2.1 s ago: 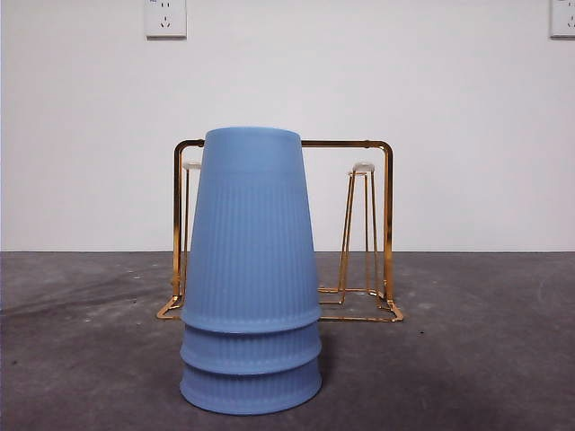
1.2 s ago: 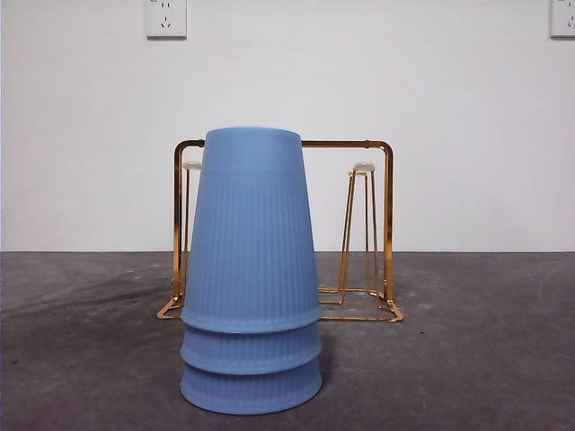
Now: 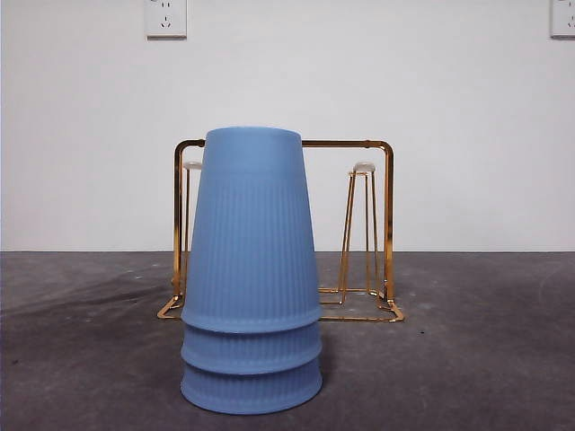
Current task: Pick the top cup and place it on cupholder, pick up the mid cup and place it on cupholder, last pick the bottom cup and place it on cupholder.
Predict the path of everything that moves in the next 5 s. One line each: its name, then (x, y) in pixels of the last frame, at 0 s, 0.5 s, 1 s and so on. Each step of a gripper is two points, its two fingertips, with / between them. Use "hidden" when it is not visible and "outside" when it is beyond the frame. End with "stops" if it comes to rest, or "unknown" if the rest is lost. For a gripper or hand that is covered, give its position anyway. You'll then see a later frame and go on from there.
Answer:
blue ribbed plastic cup: (252, 233) (252, 233) (252, 233) (252, 232) (254, 222) (241, 157) (207, 71) (270, 16) (371, 39) (372, 99) (375, 159)
blue ribbed plastic cup: (252, 272) (252, 272) (252, 272) (252, 272) (253, 271) (248, 270) (232, 265) (250, 274) stops
blue ribbed plastic cup: (252, 312) (252, 312) (252, 312) (252, 312) (252, 312) (250, 309) (238, 303) (249, 314) stops
right gripper: outside (267, 14)/(360, 59) (211, 89)/(310, 133) (197, 137)/(294, 162) (215, 133)/(292, 148) (207, 71)/(283, 92) (175, 0)/(250, 31) outside outside (348, 42)/(404, 47) (346, 107)/(399, 108)

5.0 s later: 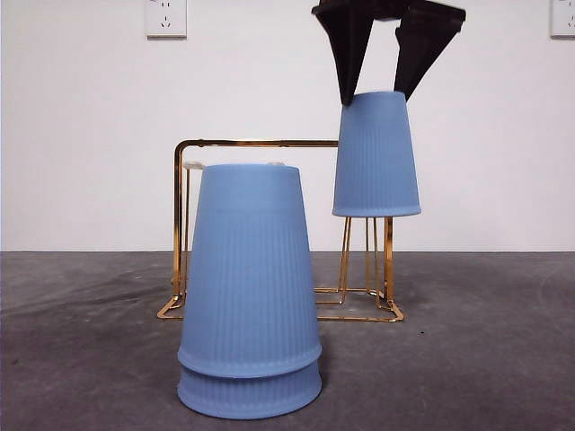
blue ribbed plastic cup: (376, 156) (360, 213) (354, 218) (358, 221) stops
blue ribbed plastic cup: (250, 274) (250, 274) (250, 274) (250, 274) (250, 274) (250, 274) (248, 272) (248, 272) (246, 229) (223, 135) (175, 57)
left gripper: outside outside outside (149, 50)/(216, 0) (210, 161)/(278, 138) (224, 180)/(293, 160) (229, 182)/(277, 179) (230, 182)/(274, 183) (226, 143)/(270, 140) (220, 90)/(265, 82) outside
right gripper: (347, 105)/(400, 106) (329, 163)/(380, 162) (334, 46)/(414, 66) outside outside outside outside outside outside outside outside

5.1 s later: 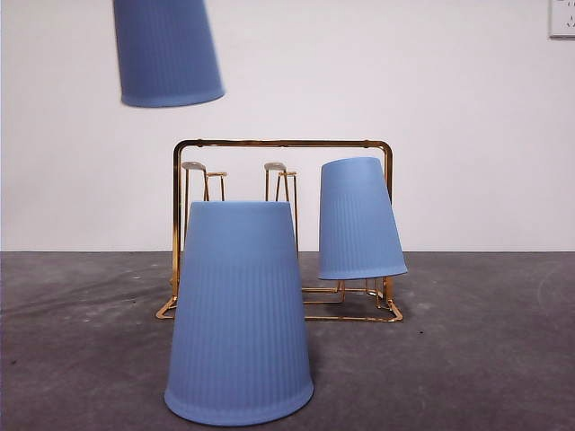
blue ribbed plastic cup: (165, 41) (179, 101) (193, 170) (196, 206) (191, 218) stops
blue ribbed plastic cup: (241, 317) (241, 317) (241, 317) (241, 317) (241, 317) (241, 317) (241, 317) (241, 317) (246, 313) (259, 175) (261, 82)
left gripper: outside (156, 66)/(202, 70) (170, 115)/(215, 119) (155, 114)/(214, 109) (119, 68)/(199, 47) outside outside outside outside outside outside
right gripper: outside outside outside outside outside outside (221, 33)/(345, 118) (159, 185)/(290, 222) (179, 218)/(287, 230) (211, 103)/(295, 114) (219, 22)/(293, 34)

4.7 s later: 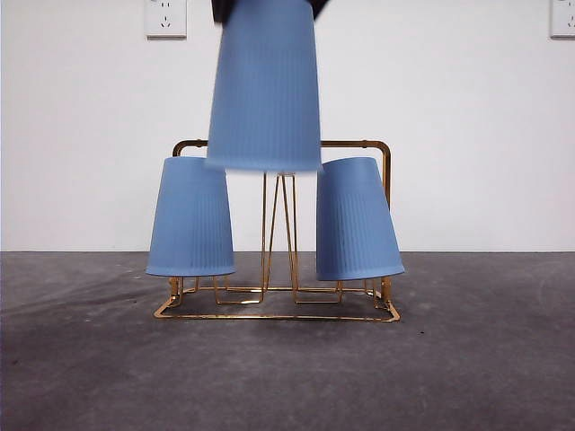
blue ribbed plastic cup: (266, 86) (258, 79) (265, 109) (274, 137) (273, 185) (272, 216) (271, 219) stops
right gripper: (219, 23)/(301, 40) (219, 21)/(289, 31) (229, 57)/(291, 55) (239, 90)/(297, 85) (238, 140)/(294, 135) (241, 123)/(304, 124) (244, 64)/(317, 75) outside outside outside outside

